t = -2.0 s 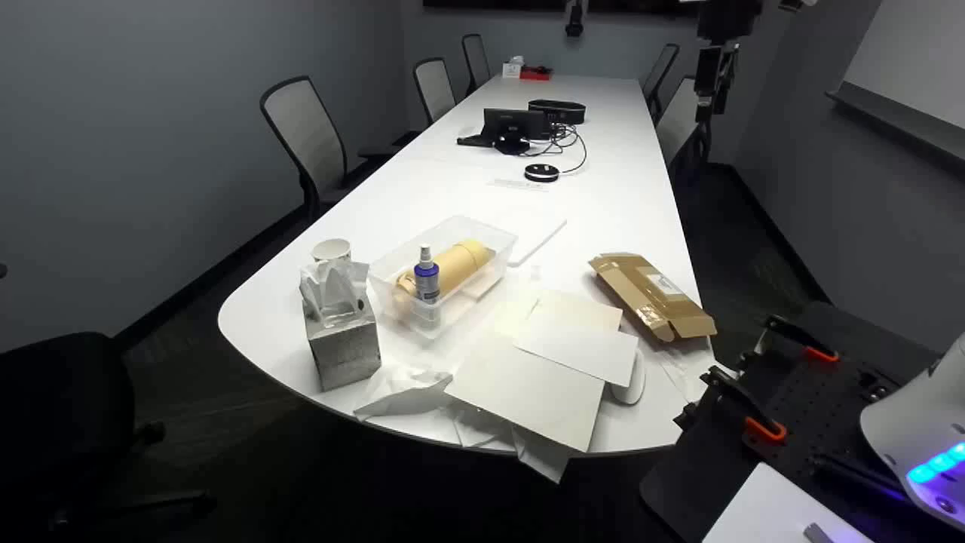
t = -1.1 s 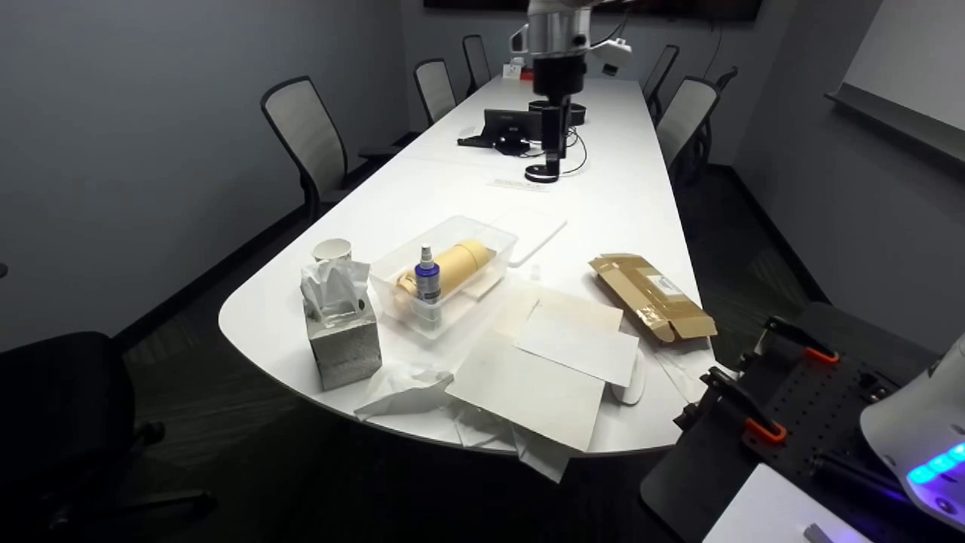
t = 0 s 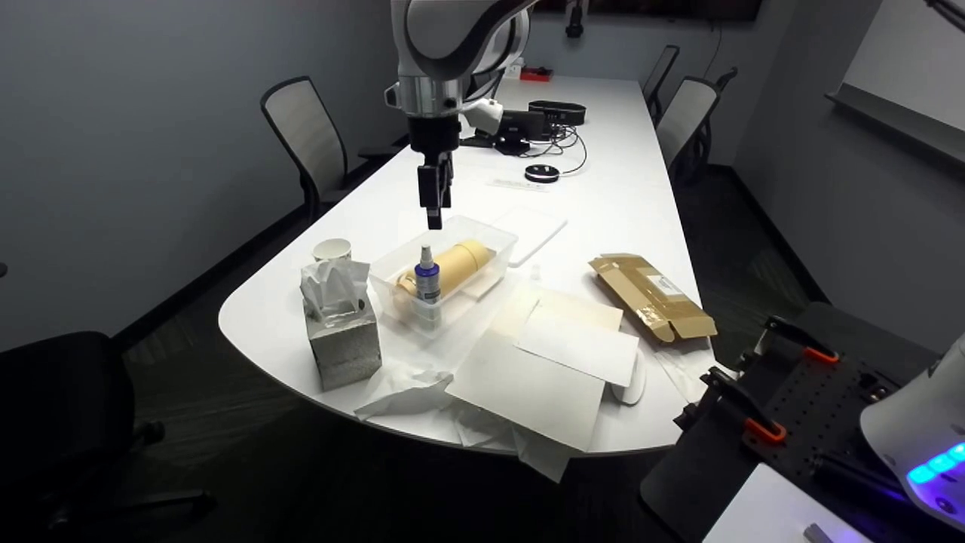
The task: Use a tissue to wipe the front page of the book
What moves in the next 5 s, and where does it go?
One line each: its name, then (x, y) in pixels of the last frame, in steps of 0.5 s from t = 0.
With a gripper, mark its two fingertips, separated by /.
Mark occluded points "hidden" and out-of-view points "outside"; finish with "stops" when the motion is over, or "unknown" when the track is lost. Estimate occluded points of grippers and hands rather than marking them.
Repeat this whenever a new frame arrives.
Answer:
crumpled white tissue: (404, 392) (404, 392) (404, 392) (404, 392) (404, 392) (407, 392) (401, 386) (368, 372) (414, 349) (480, 364) (520, 345)
gripper: (444, 206)/(436, 226) (406, 291)/(386, 323) (423, 335)/(398, 372) (411, 345)/(388, 380) (392, 376)/(376, 400) (393, 403)/(391, 406) (379, 389)/(378, 390) (341, 343)/(340, 344) (377, 311)/(377, 312) (464, 329)/(464, 329) (518, 310)/(517, 310)

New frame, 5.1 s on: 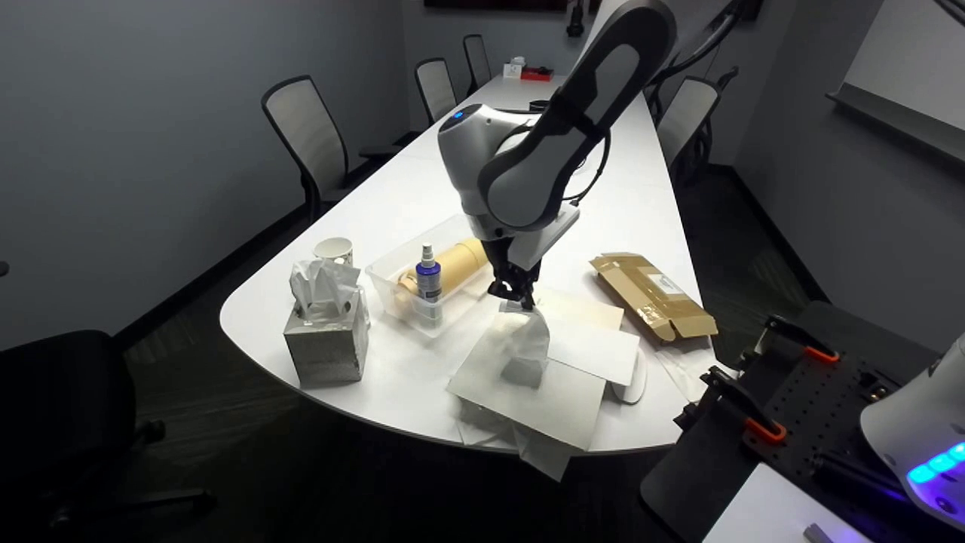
crumpled white tissue: (525, 342) (553, 340) (581, 338) (607, 335) (590, 320) (558, 321) (534, 323) (537, 337) (547, 329) (557, 320) (553, 320)
white rectangular card: (577, 345) (577, 345) (576, 344) (576, 344) (577, 345) (577, 345) (577, 345) (577, 345) (589, 345) (602, 345) (608, 345)
gripper: (526, 307)/(525, 307) (593, 320)/(593, 320) (619, 322)/(618, 322) (608, 301)/(607, 301) (580, 286)/(580, 286) (537, 301)/(537, 301) (504, 312)/(504, 312) (506, 341)/(505, 341) (535, 325)/(535, 325) (545, 305)/(544, 305) (531, 291)/(531, 292)

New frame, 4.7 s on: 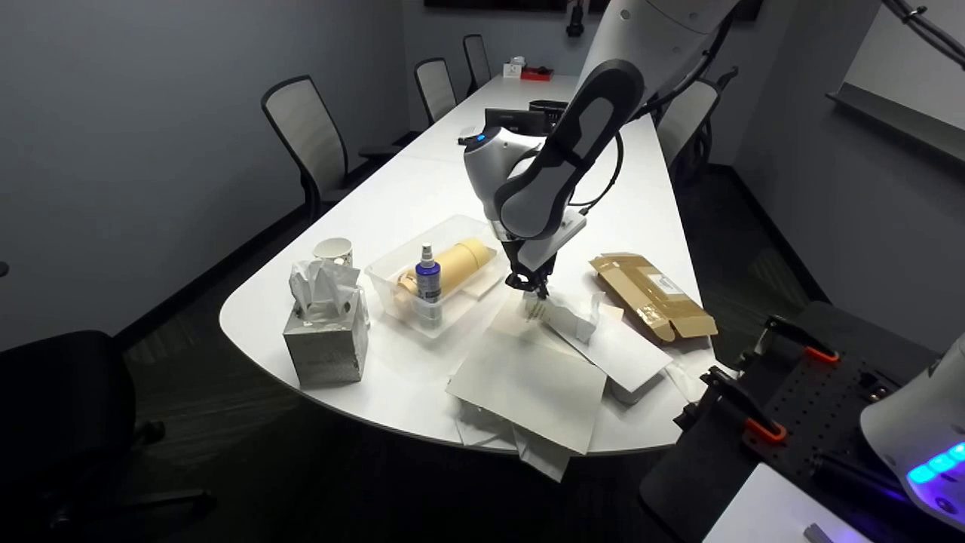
crumpled white tissue: (562, 315) (545, 325) (527, 334) (538, 349) (587, 349) (603, 342) (592, 333) (566, 323) (503, 316) (440, 309) (405, 325)
gripper: (543, 295)/(543, 295) (513, 293)/(512, 293) (489, 318)/(489, 318) (510, 345)/(510, 345) (563, 351)/(563, 352) (595, 325)/(594, 325) (591, 308)/(590, 309) (554, 292)/(554, 293) (503, 279)/(503, 280) (420, 258)/(420, 259) (387, 292)/(387, 293)

